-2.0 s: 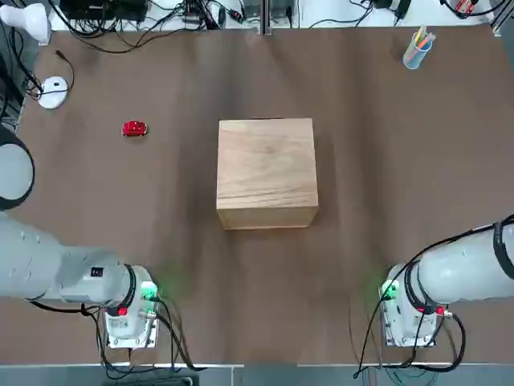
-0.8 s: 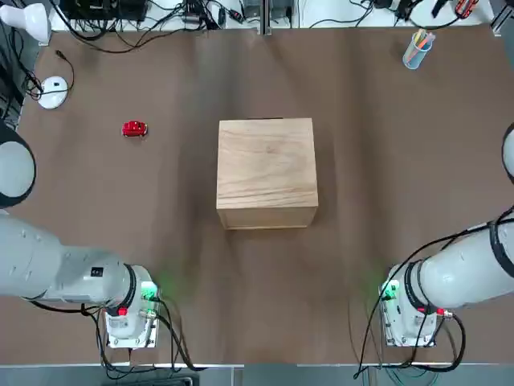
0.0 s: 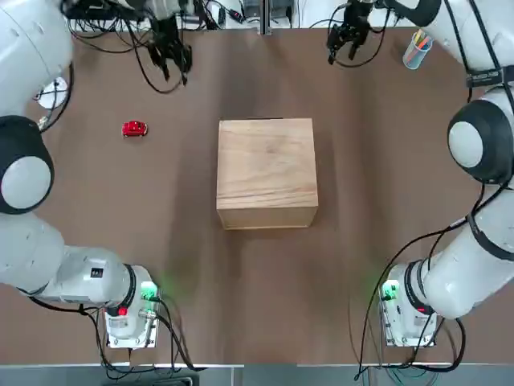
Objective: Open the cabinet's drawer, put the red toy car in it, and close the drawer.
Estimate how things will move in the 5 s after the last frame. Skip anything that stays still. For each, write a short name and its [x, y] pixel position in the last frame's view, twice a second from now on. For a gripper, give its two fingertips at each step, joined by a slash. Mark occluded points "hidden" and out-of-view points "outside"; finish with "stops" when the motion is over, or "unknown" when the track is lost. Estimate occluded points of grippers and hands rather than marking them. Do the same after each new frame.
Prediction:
left gripper: [167, 80]/[185, 84] [201, 117]/[206, 113] [218, 112]/[221, 110] [223, 118]/[226, 116] [227, 122]/[230, 121] stops
right gripper: [331, 63]/[351, 59] [311, 70]/[327, 67] [296, 75]/[308, 76] [289, 90]/[297, 92] [284, 103]/[287, 107] [280, 110]/[284, 113] [277, 117]/[280, 119] [277, 117]/[280, 119] [277, 117]/[280, 119] [277, 114]/[280, 116] [277, 111]/[280, 113]

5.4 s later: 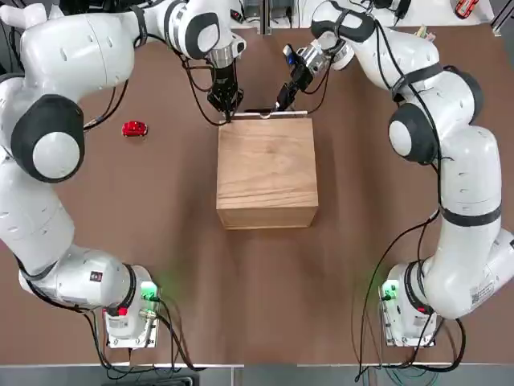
wooden drawer with black handle: [266, 157] [266, 151] [266, 147] [266, 143] [266, 138] [266, 134] [266, 129] stops
right gripper: [276, 109]/[279, 111] [275, 103]/[278, 106] [275, 99]/[278, 102] [275, 96]/[278, 99] [275, 92]/[278, 94] [275, 87]/[278, 90] [275, 83]/[279, 85] [275, 76]/[279, 80] [276, 68]/[283, 77] [291, 55]/[299, 64] [317, 47]/[327, 54]

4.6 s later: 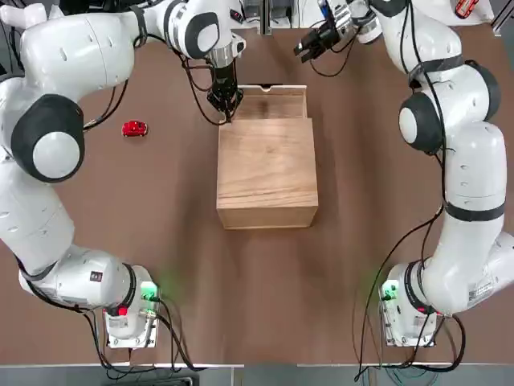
red toy car: [134, 129] [134, 129] [134, 129] [134, 129] [134, 129] [134, 129] [134, 129] [134, 129] [134, 126] [131, 111] [152, 83]
left gripper: [227, 122]/[230, 121] [223, 112]/[226, 109] [185, 86]/[195, 81] [144, 82]/[161, 68] [131, 96]/[141, 74] [130, 118]/[137, 96] [130, 133]/[139, 109] [133, 139]/[139, 119] [132, 135]/[137, 118] [130, 120]/[134, 104] [151, 91]/[155, 75]
right gripper: [295, 52]/[303, 61] [323, 46]/[333, 52] [349, 43]/[363, 47] [381, 24]/[400, 24] [397, 22]/[420, 21] [403, 23]/[427, 20] [408, 18]/[433, 16] [410, 14]/[435, 13] [413, 20]/[438, 20] [419, 18]/[446, 17] [426, 14]/[455, 14]

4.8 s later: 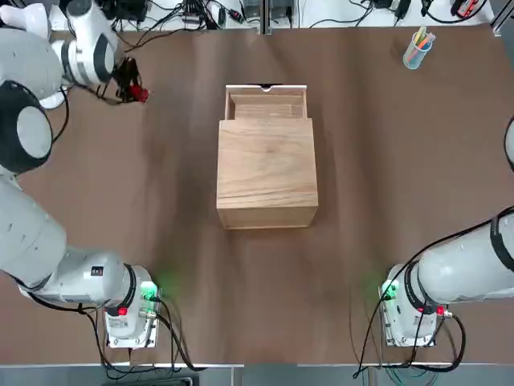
red toy car: [137, 93] [176, 67] [218, 75] [234, 89] [251, 103] [252, 108] [254, 112] stops
left gripper: [135, 101]/[139, 85] [174, 75]/[178, 59] [216, 82]/[219, 68] [233, 95]/[236, 82] [249, 109]/[252, 96] [249, 114]/[253, 102] [250, 118]/[255, 102] [244, 107]/[251, 88] [229, 85]/[238, 62] [193, 54]/[210, 32] outside
right gripper: [424, 15]/[453, 14] [428, 13]/[457, 14] [427, 14]/[456, 14] [427, 14]/[456, 14] [427, 14]/[456, 14] [427, 14]/[456, 14] [427, 14]/[456, 14] [424, 14]/[452, 14] [413, 17]/[442, 15] [369, 36]/[396, 34] [326, 59]/[348, 62]

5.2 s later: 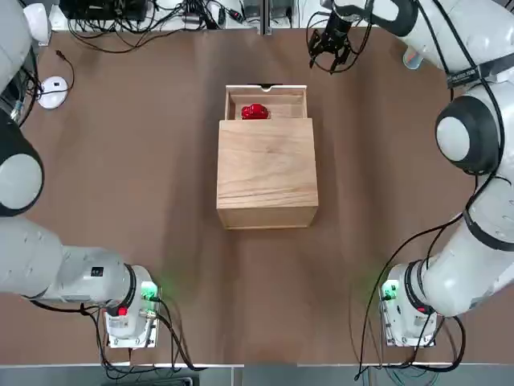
wooden drawer with black handle: [266, 127] [266, 127] [266, 127] [266, 127] [266, 128] [266, 134] [266, 142] [266, 150] [266, 156] [266, 162] [266, 166]
right gripper: [311, 67]/[331, 73] [299, 76]/[310, 80] [292, 83]/[296, 84] [292, 84]/[296, 85] [292, 85]/[296, 86] [292, 91]/[296, 92] [292, 98]/[296, 99] [292, 105]/[296, 106] [293, 111]/[297, 111] [293, 116]/[298, 116] [297, 113]/[305, 114]

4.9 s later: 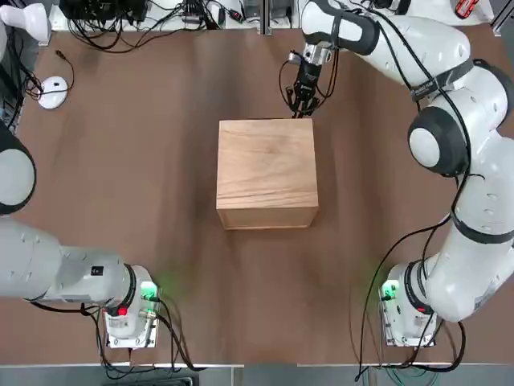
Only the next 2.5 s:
right gripper: [293, 120]/[299, 121] [313, 84]/[328, 88] [339, 48]/[362, 54] [377, 22]/[401, 23] outside outside

